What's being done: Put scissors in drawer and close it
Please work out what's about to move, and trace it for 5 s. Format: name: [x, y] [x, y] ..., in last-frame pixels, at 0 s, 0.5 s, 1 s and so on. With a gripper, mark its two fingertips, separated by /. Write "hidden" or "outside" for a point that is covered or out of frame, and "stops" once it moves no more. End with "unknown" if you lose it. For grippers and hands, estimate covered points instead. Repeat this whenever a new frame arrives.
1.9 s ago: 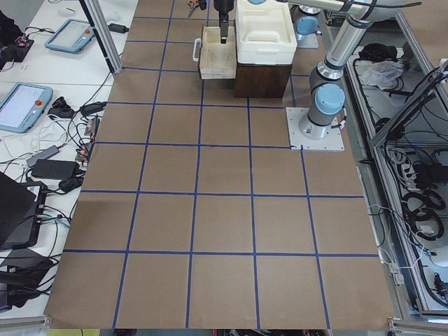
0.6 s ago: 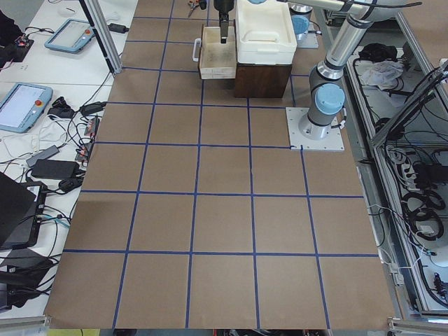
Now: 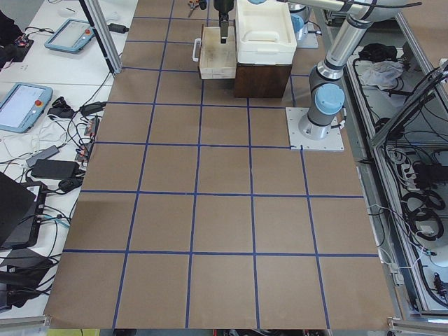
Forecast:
robot's right gripper: outside outside outside [200, 5]/[188, 5] [197, 6]/[187, 5] [197, 8]/[189, 7] [196, 9]/[190, 8] [195, 7]/[191, 7] outside outside outside

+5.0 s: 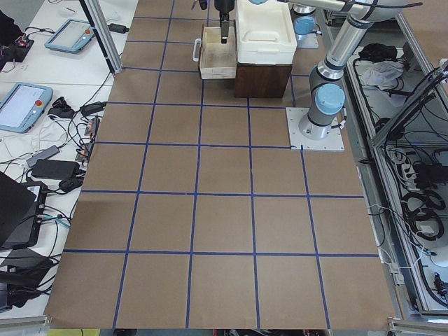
orange-handled scissors: [195, 1] [204, 16] [214, 30] [219, 39] [220, 42] [220, 45] [221, 49] stops
robot's left gripper: [224, 44]/[223, 30] [224, 45]/[223, 31] [224, 45]/[223, 31] [224, 45]/[223, 31] [224, 45]/[223, 31] [224, 45]/[223, 31] [224, 45]/[223, 31] [224, 45]/[223, 31] [223, 44]/[222, 31] [221, 44]/[221, 31] [212, 45]/[212, 31]
robot's right gripper: outside [211, 22]/[205, 21] [222, 35]/[216, 35] [224, 40]/[218, 40] [224, 42]/[219, 42] [224, 47]/[218, 47] [226, 51]/[220, 51] [227, 52]/[221, 52] [229, 48]/[212, 47] [221, 38]/[204, 35] [214, 10]/[197, 8]

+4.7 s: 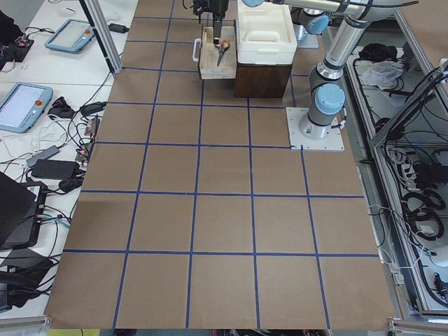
robot's left gripper: [216, 45]/[215, 31] [212, 45]/[211, 32] [212, 47]/[212, 33] [214, 54]/[213, 41] [202, 56]/[202, 43] [187, 54]/[187, 41] [178, 53]/[178, 40] [178, 55]/[180, 44] [180, 61]/[182, 50] [185, 65]/[188, 55] [190, 64]/[192, 53]
robot's right gripper: [218, 27]/[201, 24] [213, 3]/[197, 0] outside outside outside stops

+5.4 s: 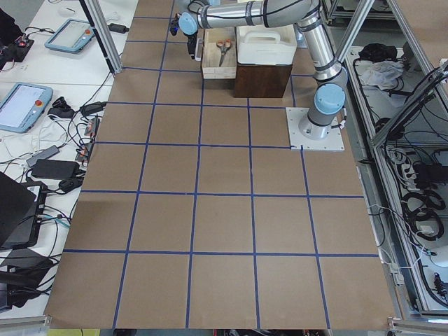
wooden drawer with white handle: [221, 52] [227, 52] [233, 52] [239, 52] [244, 52] [249, 52] stops
robot's left gripper: [194, 59]/[195, 49] [202, 54]/[203, 44] [206, 55]/[207, 44] [211, 54]/[212, 43] [222, 52]/[222, 41] [229, 53]/[228, 42] [232, 52]/[231, 41] [233, 49]/[232, 39] [235, 49]/[233, 39] [225, 44]/[223, 33] [225, 25]/[223, 14]

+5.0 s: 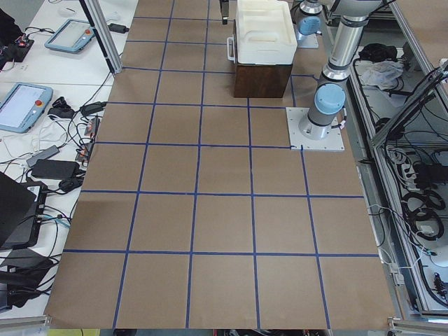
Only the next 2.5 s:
robot's left gripper: [225, 25]/[223, 14] [223, 29]/[221, 17] [212, 38]/[214, 26] [213, 41]/[215, 28] [215, 41]/[218, 27] [216, 43]/[219, 29]

